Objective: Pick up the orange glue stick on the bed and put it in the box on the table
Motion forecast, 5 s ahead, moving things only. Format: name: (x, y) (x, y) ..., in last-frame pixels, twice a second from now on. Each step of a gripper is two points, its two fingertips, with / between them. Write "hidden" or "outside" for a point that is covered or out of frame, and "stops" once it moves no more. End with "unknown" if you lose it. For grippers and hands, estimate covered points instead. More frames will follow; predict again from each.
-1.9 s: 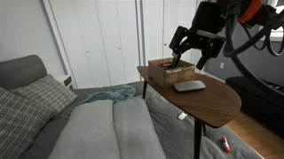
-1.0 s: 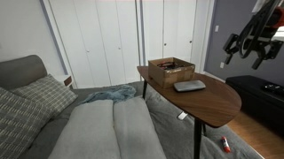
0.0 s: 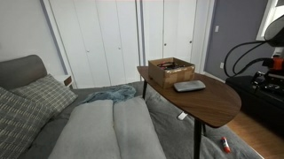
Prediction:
gripper: (282, 101)/(256, 94) outside/(267, 93) outside outside outside outside outside/(268, 117) (282, 125)/(263, 118) (256, 122)/(240, 116) (240, 134)/(225, 129) (241, 140)/(226, 135)

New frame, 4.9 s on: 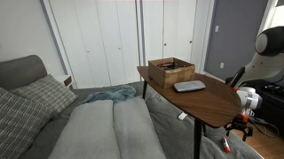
orange and white glue stick: (225, 144) (225, 144) (232, 142) (240, 140) (245, 138) hidden hidden (282, 70) (282, 52) (270, 42) (239, 37)
gripper: (243, 141)/(228, 136) (236, 139)/(222, 136) (233, 142)/(222, 140) (231, 142)/(227, 141) (252, 131)/(247, 130) (280, 113)/(274, 111) outside/(279, 103) outside outside (282, 41)/(277, 39) (238, 25)/(234, 24)

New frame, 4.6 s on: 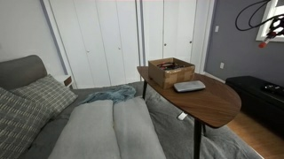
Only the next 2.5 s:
orange and white glue stick: (267, 41) (233, 36) (199, 31) (187, 37) (186, 42) (176, 48)
gripper: (272, 38)/(268, 35) (231, 23)/(226, 21) (193, 19)/(189, 18) (185, 35)/(182, 35) (186, 38)/(183, 38) (171, 46)/(168, 46)

